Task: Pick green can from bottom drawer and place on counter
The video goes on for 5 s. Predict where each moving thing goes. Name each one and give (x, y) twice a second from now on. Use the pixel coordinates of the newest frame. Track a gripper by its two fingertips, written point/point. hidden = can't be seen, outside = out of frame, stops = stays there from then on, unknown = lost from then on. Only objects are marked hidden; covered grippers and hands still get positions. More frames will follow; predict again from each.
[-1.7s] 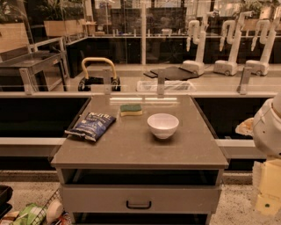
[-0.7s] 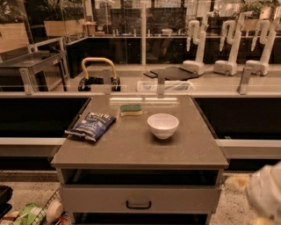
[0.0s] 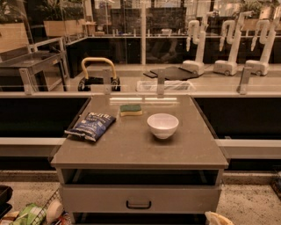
robot gripper: (206, 214)/(209, 223) (207, 220)/(207, 223) outside outside outside outside outside outside outside outside outside

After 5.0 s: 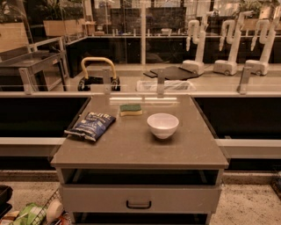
green can: hidden hidden hidden hidden hidden (182, 223) (186, 216) (195, 197) (212, 158) (225, 120) (220, 101)
robot gripper: outside outside outside outside outside outside outside (203, 192)/(192, 205) (218, 155)/(207, 163) (228, 119)/(219, 123) (223, 100)/(215, 102)

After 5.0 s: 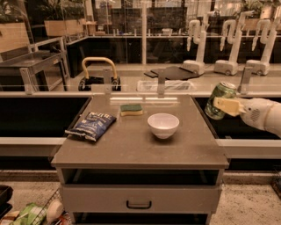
green can: (220, 101) (215, 96) (202, 91) (190, 91) (182, 97) (175, 107) (173, 110) stops
white bowl: (163, 126) (163, 126) (163, 126) (163, 126) (163, 126) (163, 126) (162, 126) (161, 126) (158, 128) (156, 130) (157, 130)
robot gripper: (223, 100)/(215, 102) (218, 96)/(209, 97) (205, 91)/(197, 92) (193, 91)/(184, 93) (184, 96)/(176, 100) (178, 105)/(169, 109) (175, 108)/(167, 113) (174, 109)/(165, 114) (176, 106)/(160, 115) (185, 101)/(163, 113) (204, 94)/(186, 103)

